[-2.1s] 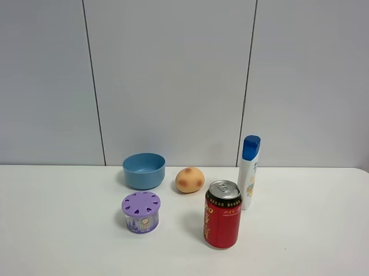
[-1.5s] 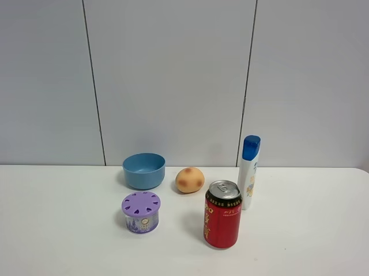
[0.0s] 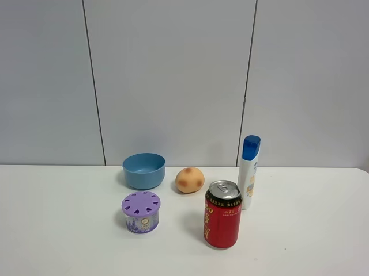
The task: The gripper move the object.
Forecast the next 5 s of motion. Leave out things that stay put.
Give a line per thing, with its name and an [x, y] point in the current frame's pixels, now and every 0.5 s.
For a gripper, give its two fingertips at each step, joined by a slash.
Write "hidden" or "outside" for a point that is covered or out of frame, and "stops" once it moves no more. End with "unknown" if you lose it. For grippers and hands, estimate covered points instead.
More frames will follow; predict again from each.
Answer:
purple-lidded air freshener: [141, 212] [141, 212] [141, 212] [141, 212] [141, 212] [141, 212] [141, 212] [144, 183] [153, 129] [145, 132] [144, 149]
black robot gripper: outside [0, 105]/[33, 108] [66, 147]/[107, 152] [114, 171]/[152, 183] [116, 186]/[152, 204] [123, 201]/[157, 222] [125, 207]/[158, 227] [133, 181]/[159, 196] [142, 125]/[168, 140] [136, 129]/[160, 141] [135, 146]/[158, 156]

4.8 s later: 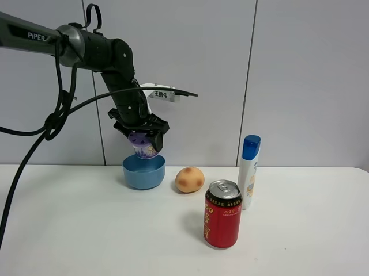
purple-lidded air freshener: [144, 143] [144, 159] [145, 159] [143, 159] [143, 163] [144, 169] stops
black robot gripper: [135, 141]/[159, 151] [135, 156]/[158, 166] [137, 155]/[158, 166] [135, 155]/[157, 167] [134, 154]/[157, 167] [125, 121]/[151, 134] [77, 47]/[110, 59] [24, 6]/[67, 18] outside outside outside

